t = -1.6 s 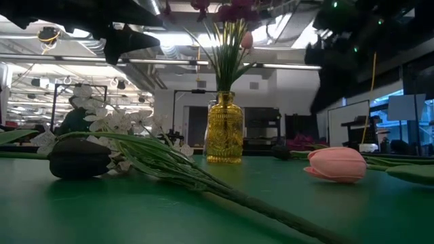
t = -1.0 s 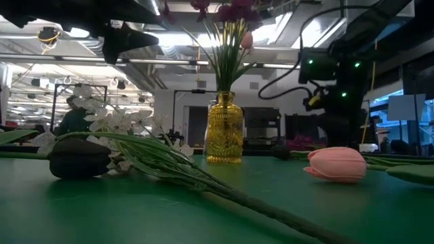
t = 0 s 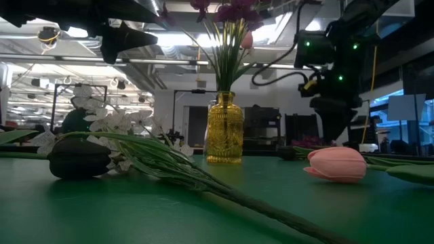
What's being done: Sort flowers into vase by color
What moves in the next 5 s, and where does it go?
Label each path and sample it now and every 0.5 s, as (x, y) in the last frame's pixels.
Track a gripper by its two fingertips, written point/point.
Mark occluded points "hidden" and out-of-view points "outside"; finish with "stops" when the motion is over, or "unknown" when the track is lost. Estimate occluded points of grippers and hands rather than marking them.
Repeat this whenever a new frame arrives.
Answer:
black tulip: (328, 155) (330, 154) (332, 154) (329, 146) (320, 103) (315, 39) (315, 24) (300, 17) (287, 14) (261, 10) (248, 15)
yellow glass vase: (225, 129) (225, 129) (225, 129) (225, 129) (225, 129) (225, 129) (225, 129) (225, 129) (225, 129) (225, 129) (212, 129)
purple flower bunch: (224, 58) (224, 58) (224, 58) (224, 58) (224, 58) (224, 58) (224, 58) (224, 58) (224, 58) (222, 58) (208, 61)
robot's left gripper: (159, 39)/(159, 20) (159, 39)/(159, 20) (159, 38)/(159, 19) (159, 37)/(159, 17) outside outside outside outside (163, 7)/outside (166, 18)/(172, 2) (166, 18)/(172, 3)
robot's right gripper: (328, 140)/(336, 136) (333, 154)/(338, 151) (339, 158)/(343, 155) (337, 153)/(337, 153) (316, 99)/(316, 99) (302, 21)/(302, 22) outside outside outside outside outside

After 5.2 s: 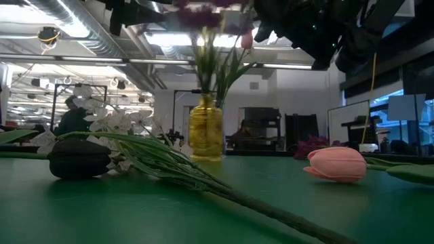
black tulip: (242, 17) (241, 17) (241, 12) (235, 10) (224, 10) (214, 12) (207, 16) (202, 21) (201, 29) (205, 43) (209, 57)
robot's left gripper: (166, 18)/(172, 3) (166, 18)/(172, 3) (161, 7)/outside outside outside (150, 4)/outside (149, 11)/outside stops
robot's right gripper: outside outside outside outside outside outside outside outside outside (206, 21)/(206, 22) (205, 33)/(205, 33)

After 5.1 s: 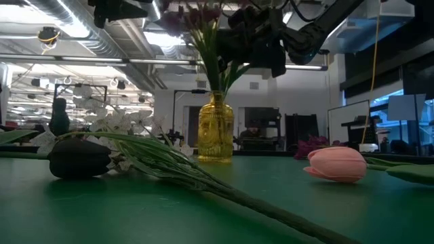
black tulip: (210, 60) (217, 63) (223, 67) stops
yellow glass vase: (216, 129) (221, 128) (227, 128) stops
purple flower bunch: (205, 62) (214, 60) (223, 58) stops
robot's left gripper: (149, 14)/(153, 1) (147, 20)/(151, 6) (147, 17)/(150, 4) outside (137, 10)/outside (120, 34)/(122, 6) (86, 68)/(85, 52) (80, 76)/(74, 61) (102, 98)/(92, 83) outside outside
robot's right gripper: (209, 30)/(208, 31) (223, 26)/(214, 34) (245, 21)/(232, 33) outside/(273, 6) outside outside/(378, 8) (433, 61)/(401, 80) (426, 68)/(397, 84) (412, 83)/(389, 96) (409, 132)/(393, 136) (410, 131)/(395, 136)

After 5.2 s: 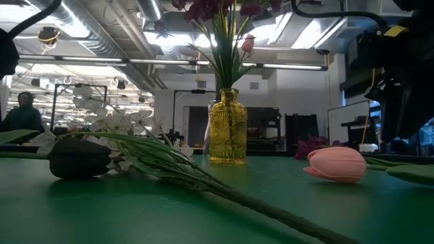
black tulip: (58, 156) (56, 156) (66, 146) hidden hidden hidden hidden hidden hidden hidden (220, 10)
robot's right gripper: (410, 131)/(395, 136) (420, 132)/(402, 137) (418, 124)/(398, 130) (408, 114)/(388, 122) (370, 29)/(349, 50) (368, 14)/(346, 37) outside/(338, 18) outside/(332, 15) outside/(326, 19) (319, 35)/(310, 47) (282, 47)/(280, 57)

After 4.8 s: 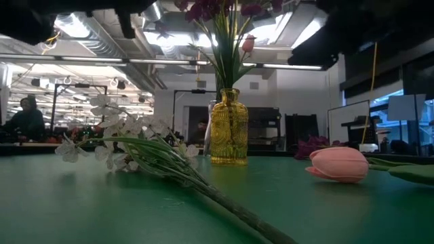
black tulip: (227, 69) (228, 69) (226, 69) (225, 69) (229, 70) (231, 70) (234, 69) (239, 72) (240, 73) (237, 73) (234, 73)
black tulip: hidden (220, 12) (220, 17) (218, 18) (225, 26) (227, 24) (227, 20) (231, 28) (232, 30) (233, 28) (228, 20)
yellow glass vase: (229, 128) (229, 128) (229, 128) (229, 128) (233, 129) (235, 129) (238, 129) (242, 129) (244, 129) (240, 129) (237, 129)
purple flower bunch: (226, 58) (228, 58) (226, 58) (225, 58) (230, 58) (237, 59) (241, 59) (245, 62) (246, 62) (244, 63) (242, 63)
robot's left gripper: outside outside outside outside (211, 9)/(211, 9) (217, 9)/(217, 9) (236, 7)/(236, 7) (236, 33)/(236, 33) (236, 36)/(236, 36) (234, 36)/(239, 32) (235, 22)/(243, 16)
robot's right gripper: (296, 49)/(292, 58) (278, 62)/(275, 71) (268, 69)/(265, 79) (258, 84)/(255, 93) (254, 81)/(252, 90) (256, 84)/(253, 92) (258, 91)/(256, 99) (260, 94)/(258, 102) (260, 94)/(258, 101) stops

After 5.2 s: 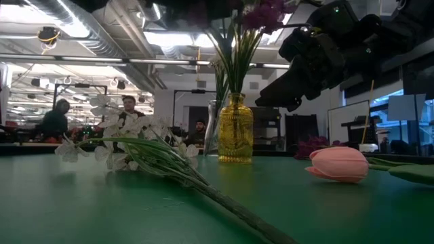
black tulip: (225, 17) (222, 14) (222, 12) (222, 12) (223, 13) (223, 15) (226, 27) (229, 36) (226, 30) (226, 41) (224, 47)
purple flower bunch: (241, 63) (241, 63) (241, 63) (241, 63) (241, 63) (240, 63) (240, 63) (238, 61) (235, 56) (236, 60) (235, 61)
robot's left gripper: (233, 12)/(242, 6) (230, 3)/outside outside outside outside outside (244, 15)/(244, 15) (240, 17)/(244, 14) outside (231, 24)/(242, 14) (224, 14)/outside

